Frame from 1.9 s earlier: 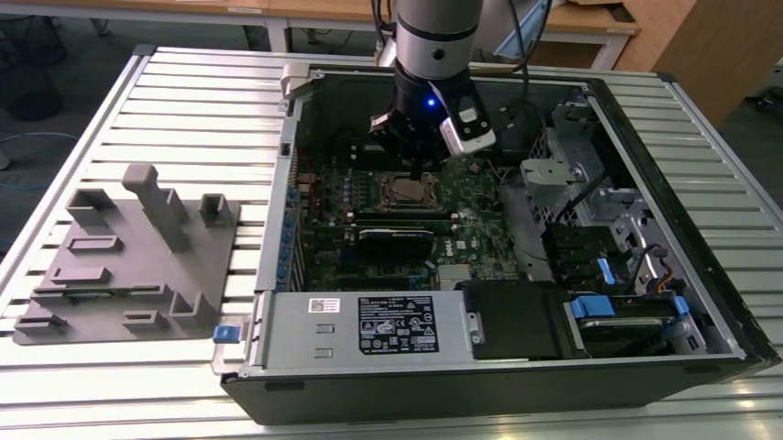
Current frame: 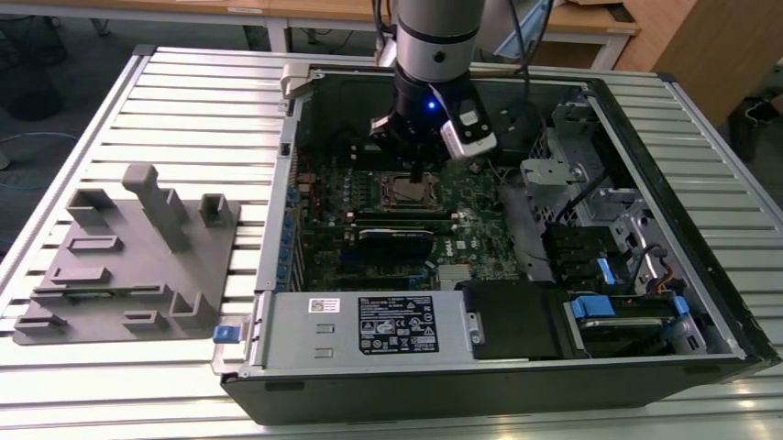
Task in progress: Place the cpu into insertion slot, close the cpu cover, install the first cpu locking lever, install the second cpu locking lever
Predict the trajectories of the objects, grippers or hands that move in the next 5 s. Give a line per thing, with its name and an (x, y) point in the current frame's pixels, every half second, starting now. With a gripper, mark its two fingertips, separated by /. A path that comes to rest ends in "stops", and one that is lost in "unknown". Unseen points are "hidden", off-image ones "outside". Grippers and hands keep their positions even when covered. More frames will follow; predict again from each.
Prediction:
gripper: (418, 185)/(418, 185) (419, 188)/(418, 188) (416, 190)/(416, 190) (412, 192)/(411, 192) (410, 195)/(409, 195) (406, 199)/(406, 199) (401, 203)/(401, 203) (398, 205)/(398, 205) stops

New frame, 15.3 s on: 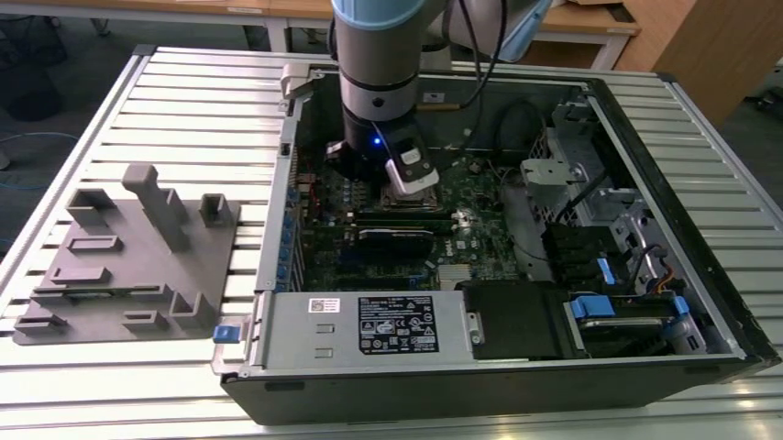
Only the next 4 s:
gripper: (381, 201)/(380, 201) (382, 201)/(381, 201) (393, 201)/(392, 201) (405, 202)/(404, 202) (410, 200)/(410, 200) (413, 194)/(413, 194) stops

